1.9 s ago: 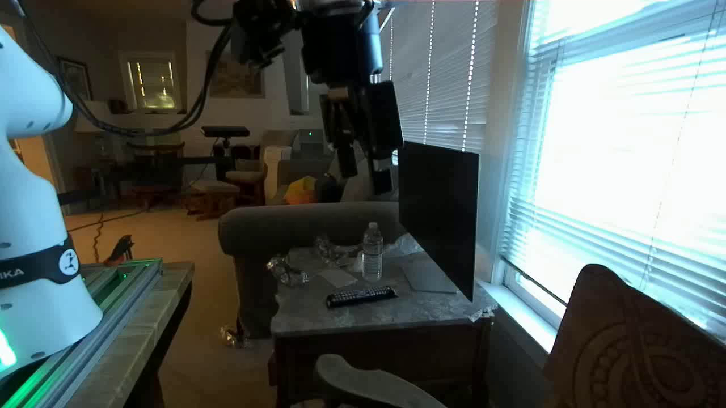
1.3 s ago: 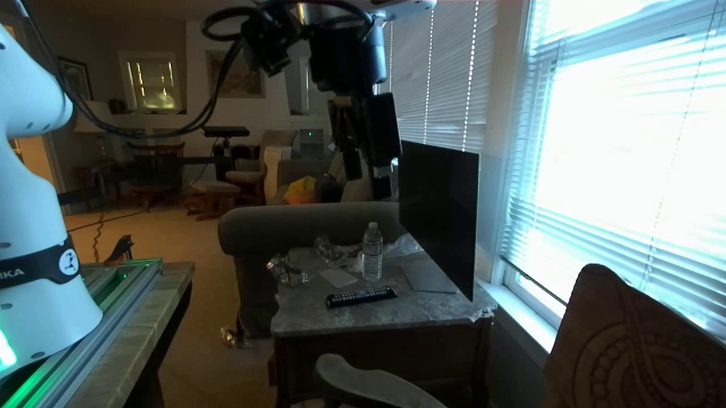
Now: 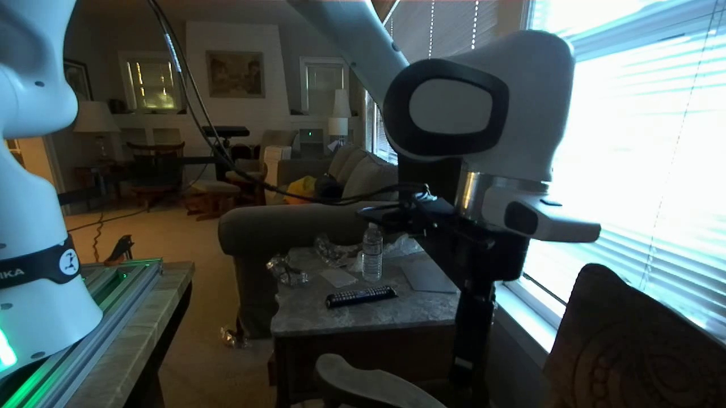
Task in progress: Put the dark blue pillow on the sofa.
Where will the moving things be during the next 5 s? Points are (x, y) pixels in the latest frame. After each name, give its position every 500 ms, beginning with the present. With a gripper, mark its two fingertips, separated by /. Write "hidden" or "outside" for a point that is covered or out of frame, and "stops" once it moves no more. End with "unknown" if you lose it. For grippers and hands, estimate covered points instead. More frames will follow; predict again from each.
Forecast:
gripper: (459, 381)/(467, 341) outside/(492, 373) outside/(492, 391) outside outside outside outside outside outside (385, 345)/(384, 339) (376, 305)/(375, 300)

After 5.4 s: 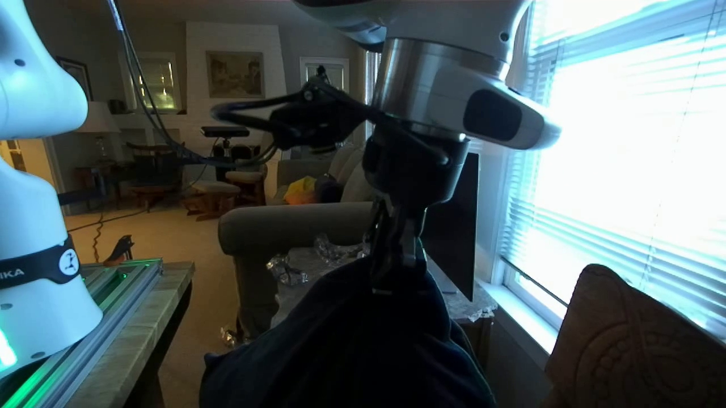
dark blue pillow: (361, 393) (352, 352) (338, 285) (308, 239) (284, 207) (280, 215) (277, 211) (290, 199) (296, 169) (280, 173) (275, 169)
gripper: (373, 310)/(372, 305) (351, 236)/(350, 233) (316, 128)/(315, 127) (298, 87)/(296, 87) (284, 97)/(282, 97) (280, 110)/(278, 109) (279, 115)/(277, 115) (290, 105)/(288, 105) (291, 88)/(289, 88) (285, 85)/(283, 85) (280, 98)/(278, 98)

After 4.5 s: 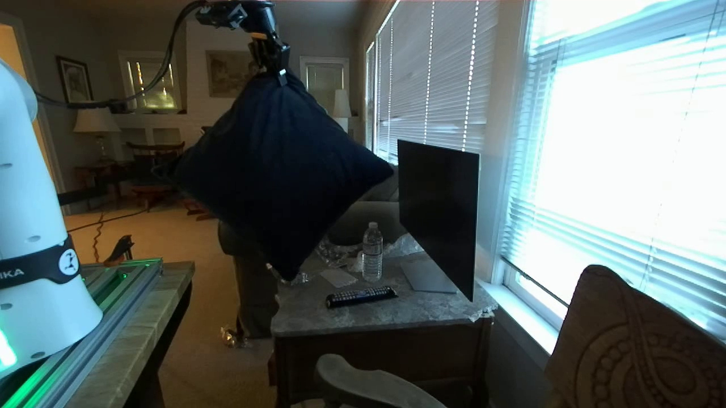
dark blue pillow: (280, 173) (276, 169) (271, 165) (289, 143) (294, 136) (292, 139) (296, 145) (303, 150) (304, 145) (304, 141) (305, 139)
gripper: (285, 85)/(283, 85) (281, 98)/(279, 97) (276, 91)/(274, 90) (291, 73)/(289, 73) (295, 68)/(293, 68) (294, 67)/(293, 67) (304, 79)/(303, 79) (310, 86)/(308, 87) (311, 83)/(309, 83) stops

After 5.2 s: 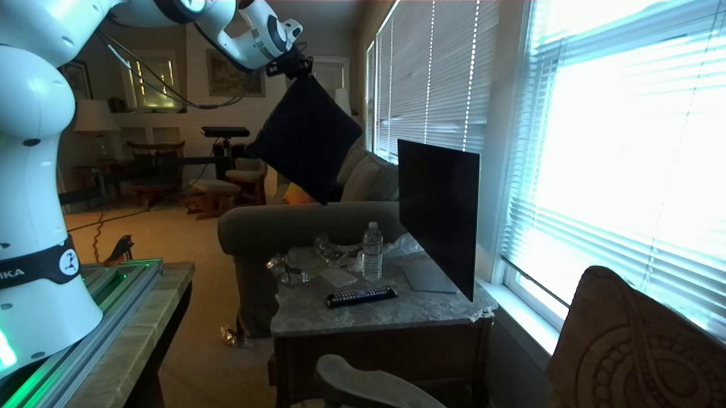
dark blue pillow: (306, 138) (307, 144) (313, 144) (315, 148) (316, 152) stops
gripper: (311, 79)/(309, 79) (316, 91)/(314, 92) (324, 86)/(323, 86) (328, 89)/(327, 90) (330, 95)/(329, 96) (328, 98)/(327, 99) (328, 98)/(327, 99) (333, 104)/(332, 105) (328, 105)/(327, 106) (325, 103)/(324, 103) (322, 100)/(320, 102)

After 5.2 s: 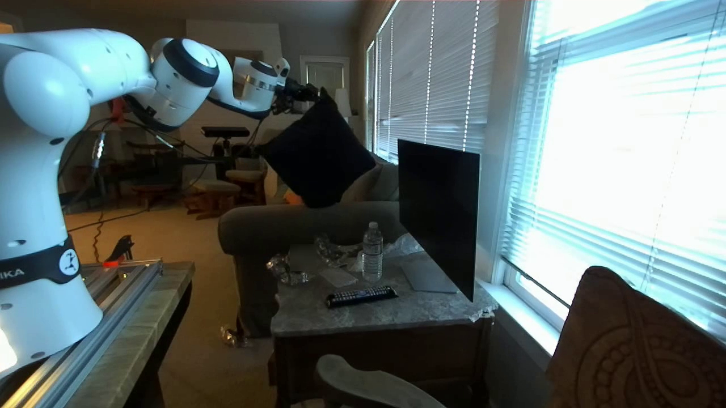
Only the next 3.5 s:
dark blue pillow: (318, 154) (310, 171) (306, 191) (313, 194) stops
gripper: (323, 96)/(318, 99) (323, 79)/(312, 84) (326, 66)/(317, 74) (324, 61)/(312, 71) (324, 61)/(309, 69) (321, 61)/(303, 68) (315, 65)/(294, 68) (315, 66)/(294, 69)

